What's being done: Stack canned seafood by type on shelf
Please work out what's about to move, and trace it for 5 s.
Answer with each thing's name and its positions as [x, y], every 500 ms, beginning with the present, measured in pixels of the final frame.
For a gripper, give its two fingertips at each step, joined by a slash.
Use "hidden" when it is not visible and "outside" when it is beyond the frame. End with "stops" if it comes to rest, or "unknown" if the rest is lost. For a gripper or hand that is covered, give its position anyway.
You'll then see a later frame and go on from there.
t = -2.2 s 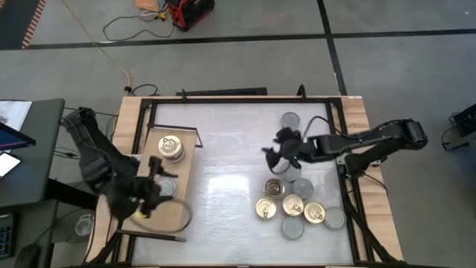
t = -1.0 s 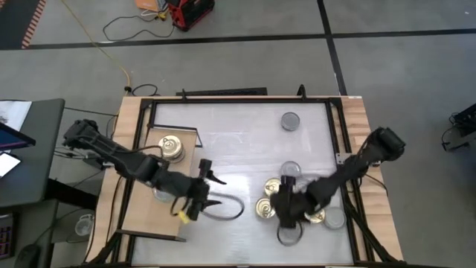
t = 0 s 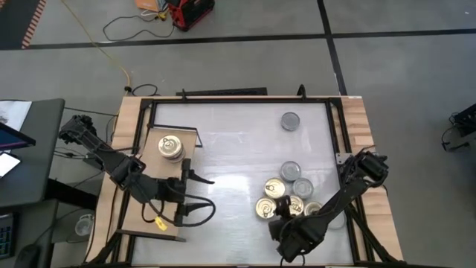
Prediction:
robot's right gripper: [276, 218]/[274, 209] [274, 213]/[273, 210] [271, 214]/[270, 211] [271, 215]/[271, 213] [272, 218]/[271, 216] [275, 223]/[275, 221] [271, 222]/[270, 220] [269, 226]/[268, 222] [274, 225]/[270, 207] [276, 220]/[272, 203] [275, 214]/[273, 201]

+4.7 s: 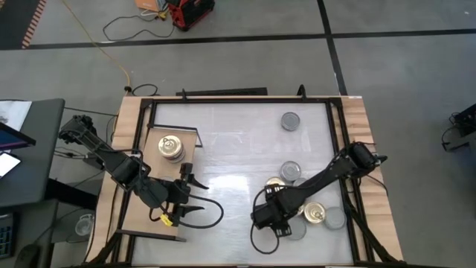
robot's right gripper: [277, 220]/[273, 204] [277, 210]/[274, 197] [278, 232]/[274, 218] [278, 226]/[274, 214] [265, 200]/[262, 189] [262, 202]/[258, 191] [260, 200]/[259, 195] [259, 199]/[257, 194] [257, 196]/[255, 192] [259, 199]/[259, 199] [259, 204]/[259, 203]

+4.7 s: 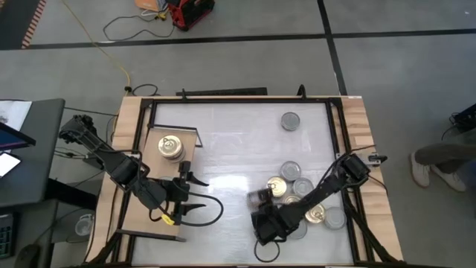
gold-lidded seafood can: [258, 198] [252, 206] [248, 211] [248, 213] hidden hidden hidden hidden hidden [245, 186] [236, 173]
robot's left gripper: [208, 187]/[206, 204] [208, 187]/[205, 205] [207, 188]/[204, 205] [208, 185]/[205, 202] [206, 187]/[203, 205] [205, 188]/[201, 205] [205, 188]/[201, 205] [205, 188]/[201, 205] [203, 196]/[197, 212] [209, 193]/[204, 208] [208, 172]/[204, 187]
robot's right gripper: [261, 205]/[260, 204] [259, 203]/[259, 202] [266, 218]/[268, 209] [253, 218]/[263, 203] [245, 215]/[256, 203] [244, 213]/[255, 201] [244, 211]/[254, 199] [250, 208]/[260, 196] [253, 208]/[258, 197] [250, 199]/[254, 189] [238, 169]/[238, 162]

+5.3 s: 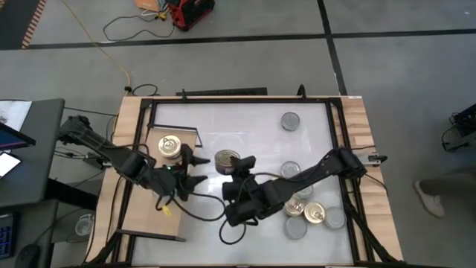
gold-lidded seafood can: [228, 162] [221, 165] [218, 164] [213, 166] [210, 169] [202, 166] [188, 169] [180, 191] [165, 167] [167, 152] [168, 142]
robot's left gripper: [210, 160]/[209, 174] [213, 157]/[212, 171] [209, 156]/[209, 173] [207, 161]/[206, 177] [205, 163]/[205, 172] [199, 163]/[200, 172] [183, 158]/[185, 169] [181, 181]/[179, 194] [172, 162]/[172, 174] [174, 146]/[176, 158] [174, 132]/[177, 142]
robot's right gripper: [230, 164]/[231, 156] [223, 164]/[223, 156] [222, 164]/[222, 155] [216, 167]/[217, 158] [212, 170]/[213, 160] [207, 178]/[209, 163] [223, 173]/[228, 157] [214, 180]/[218, 162] [195, 172]/[198, 153] [189, 155]/[190, 136] [190, 153]/[190, 134]

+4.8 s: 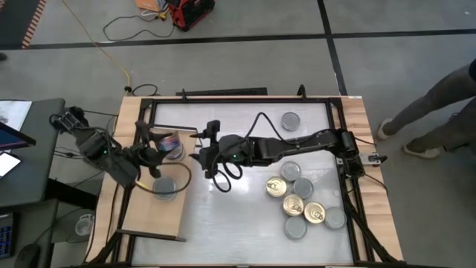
robot's left gripper: [173, 135]/[176, 145] [175, 130]/[177, 139] [175, 135]/[177, 145] [176, 136]/[178, 151] [179, 137]/[180, 152] [189, 153]/[187, 169] [199, 167]/[195, 183] [207, 156]/[205, 172] [208, 155]/[206, 171] [207, 150]/[206, 166] [207, 150]/[206, 167]
robot's right gripper: [190, 153]/[190, 134] [192, 154]/[192, 136] [193, 155]/[193, 137] [193, 155]/[193, 137] [193, 156]/[193, 137] [208, 153]/[208, 135] [247, 133]/[253, 118] [279, 120]/[289, 111] [296, 117]/[306, 112] [295, 119]/[304, 115] [294, 118]/[302, 114]

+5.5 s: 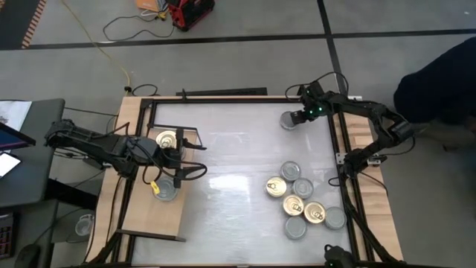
silver seafood can: [289, 121] [290, 124] [291, 124] [293, 122] [294, 123] [286, 132] [271, 143] stops
robot's right gripper: [296, 120]/[301, 119] [299, 123]/[300, 123] [301, 122]/[301, 122] [302, 119]/[302, 119] [305, 120]/[305, 120] [294, 130]/[295, 130] [278, 136]/[279, 135] [276, 141]/[277, 140] [272, 154]/[273, 145] [273, 150]/[273, 146] [271, 158]/[271, 157]

